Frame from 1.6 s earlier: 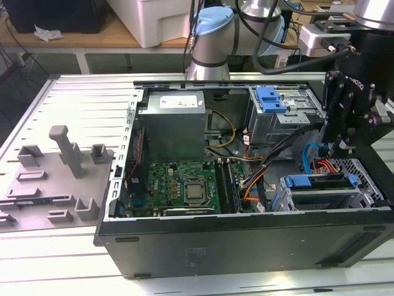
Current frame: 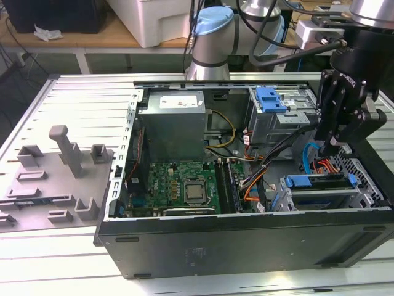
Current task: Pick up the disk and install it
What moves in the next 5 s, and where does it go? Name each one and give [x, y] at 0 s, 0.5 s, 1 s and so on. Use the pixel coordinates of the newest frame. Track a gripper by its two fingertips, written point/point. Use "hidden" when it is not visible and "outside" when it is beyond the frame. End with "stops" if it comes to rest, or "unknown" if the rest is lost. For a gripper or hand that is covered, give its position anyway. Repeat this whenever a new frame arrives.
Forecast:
gripper: [322, 138]/[330, 151] [320, 138]/[328, 151] [320, 138]/[328, 151] [320, 139]/[328, 152] [320, 140]/[328, 153] [320, 140]/[328, 153] [320, 140]/[327, 153] [323, 146]/[325, 149] [323, 146]/[324, 149] [321, 148]/[322, 150] [324, 152]/[325, 154]

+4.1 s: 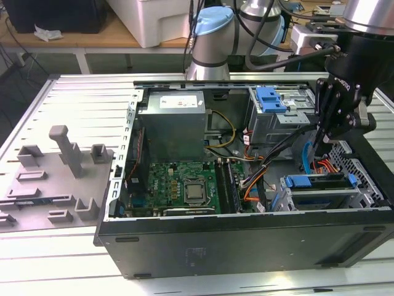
gripper: [322, 146]/[323, 149] [321, 148]/[323, 151] [324, 152]/[325, 155] [324, 153]/[326, 155] [324, 153]/[326, 156] [325, 153]/[327, 156] [328, 155]/[330, 158] [328, 156]/[329, 159] stops

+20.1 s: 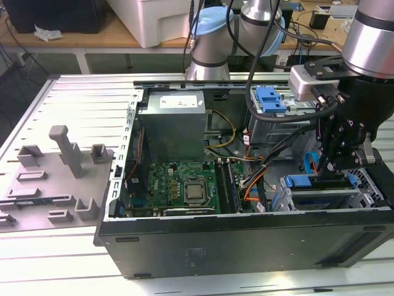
gripper: [325, 169]/[327, 172] [325, 170]/[327, 172] [325, 170]/[327, 173] [325, 170]/[327, 173] [325, 170]/[327, 173] [325, 170]/[327, 173] [323, 167]/[328, 176] [323, 165]/[330, 177] [325, 163]/[332, 175] stops

